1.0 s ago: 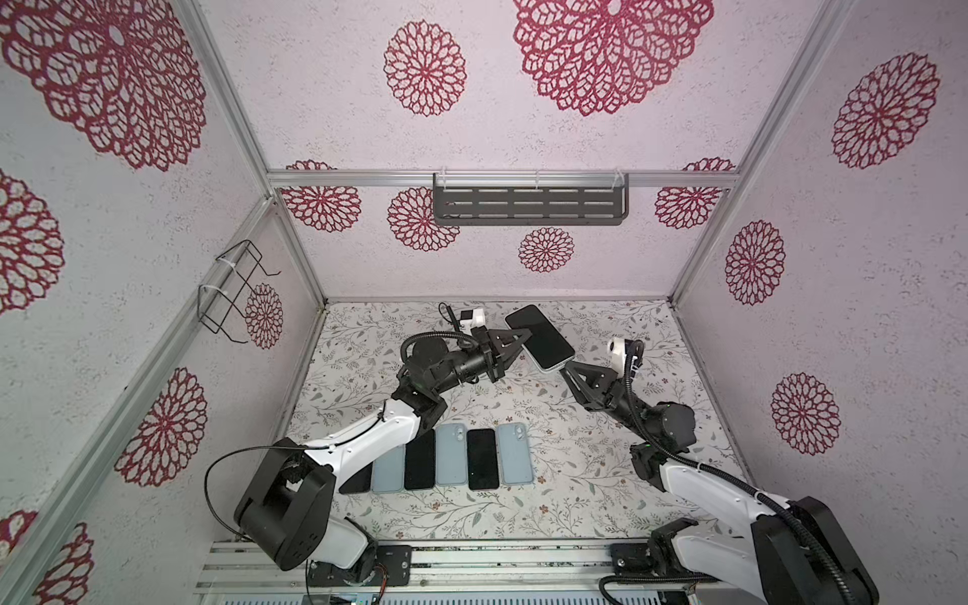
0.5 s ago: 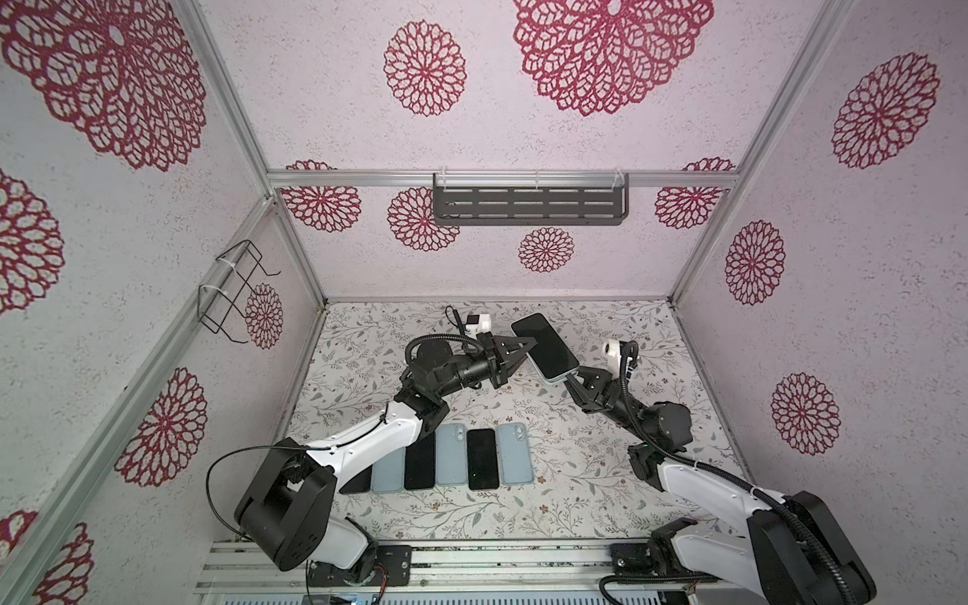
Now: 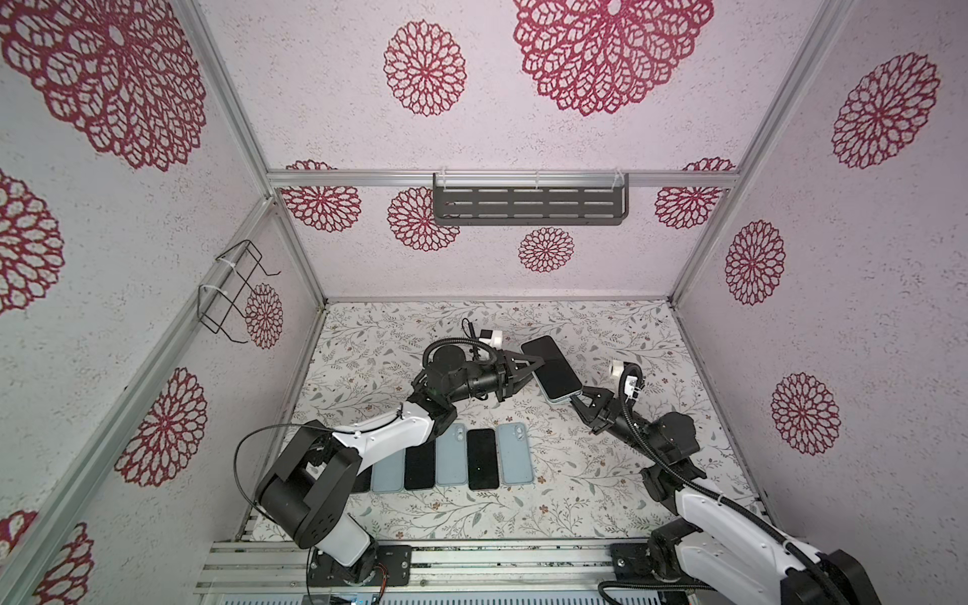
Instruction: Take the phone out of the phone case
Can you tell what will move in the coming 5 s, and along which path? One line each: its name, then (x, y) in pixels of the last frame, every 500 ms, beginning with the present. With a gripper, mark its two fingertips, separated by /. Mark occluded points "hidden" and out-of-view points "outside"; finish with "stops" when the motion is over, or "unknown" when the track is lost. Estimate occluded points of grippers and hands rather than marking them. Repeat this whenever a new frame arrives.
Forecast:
black phone: (551, 368) (560, 392) (569, 417) (569, 420) hidden hidden hidden hidden hidden (563, 434) (559, 442)
light blue phone case: (551, 369) (560, 395) (569, 420) (569, 422) hidden hidden hidden hidden hidden (590, 430) (594, 434)
robot's left gripper: (541, 367)/(542, 361) (546, 390)/(552, 375) (538, 386)/(552, 371) (558, 395)/(584, 399) (563, 433)/(586, 450) (559, 426)/(577, 441) (570, 430)/(581, 441) (574, 431)/(577, 433) (565, 426)/(568, 429) (554, 437)/(557, 440) (559, 454)/(560, 458)
robot's right gripper: (564, 387)/(563, 388) (572, 417)/(572, 419) (578, 430)/(578, 432) (578, 433)/(578, 436) (579, 434)/(579, 436) (579, 435)/(579, 437) (581, 434)/(581, 437) (582, 433)/(582, 436) (587, 445)/(588, 448) (598, 444)/(600, 447) (601, 451)/(603, 454)

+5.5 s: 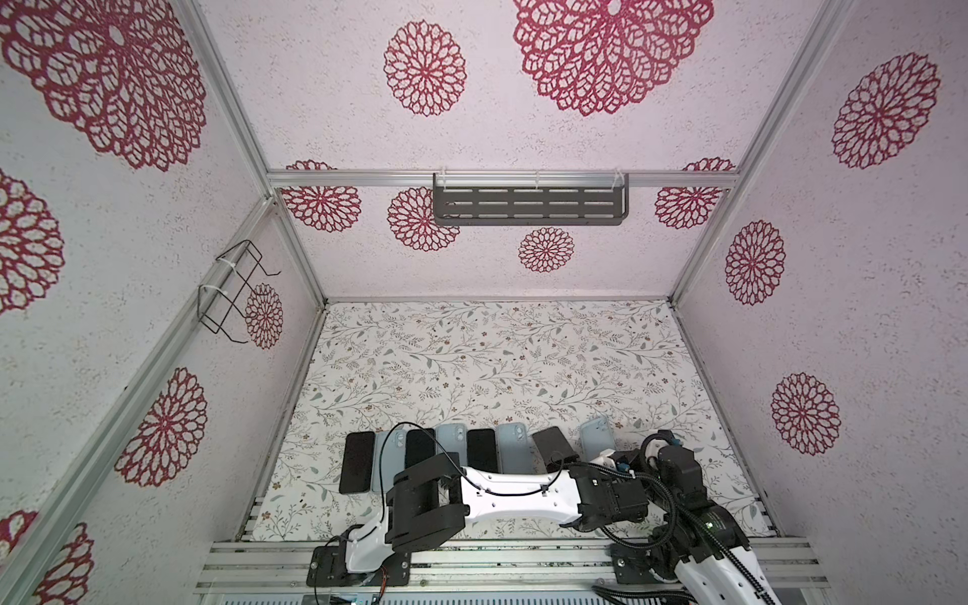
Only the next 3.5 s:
light blue phone case: (597, 439) (597, 441) (595, 443) (592, 445) (581, 443) (574, 441) stops
robot's left gripper: (559, 460)/(560, 463) (561, 463)/(562, 467) (559, 468)/(564, 478) (541, 464)/(553, 486) (488, 427)/(524, 450) (457, 402)/(500, 413) (430, 392)/(474, 394) (320, 391)/(360, 370)
robot's right gripper: (603, 455)/(605, 458) (603, 458)/(605, 461) (604, 466)/(605, 468) (599, 462)/(601, 464) (593, 464)/(596, 466) (580, 466)/(582, 468) (583, 444)/(609, 465) (628, 386)/(667, 400)

